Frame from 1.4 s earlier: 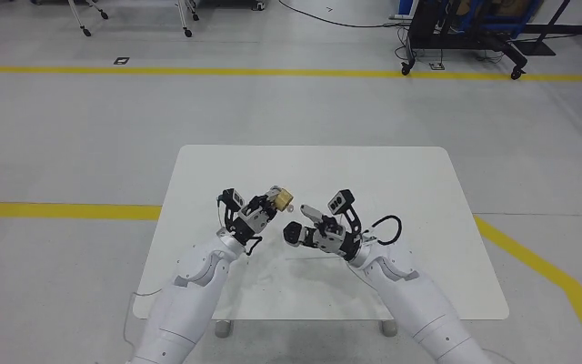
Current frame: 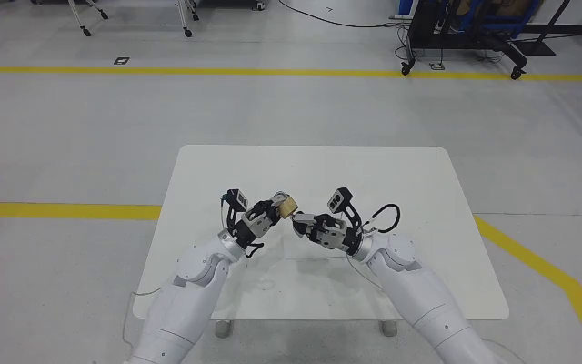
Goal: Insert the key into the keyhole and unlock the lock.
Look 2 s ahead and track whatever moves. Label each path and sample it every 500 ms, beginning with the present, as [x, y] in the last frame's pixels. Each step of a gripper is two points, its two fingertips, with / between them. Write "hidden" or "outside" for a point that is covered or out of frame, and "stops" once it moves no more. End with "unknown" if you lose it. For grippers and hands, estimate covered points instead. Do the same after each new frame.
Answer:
brass padlock: [286, 205] [287, 207] [291, 211] [306, 219] [317, 223]
small silver key: [295, 216] [297, 217] [297, 222] [308, 231] [326, 232]
robot's left gripper: [289, 193]/[289, 193] [291, 196]/[291, 196] [286, 189]/[286, 189] [312, 212]/[312, 211] [306, 214]/[319, 199]
robot's right gripper: [292, 216]/[292, 217] [298, 213]/[298, 213] [317, 201]/[301, 224] [388, 182]/[363, 206] [388, 183]/[363, 206]

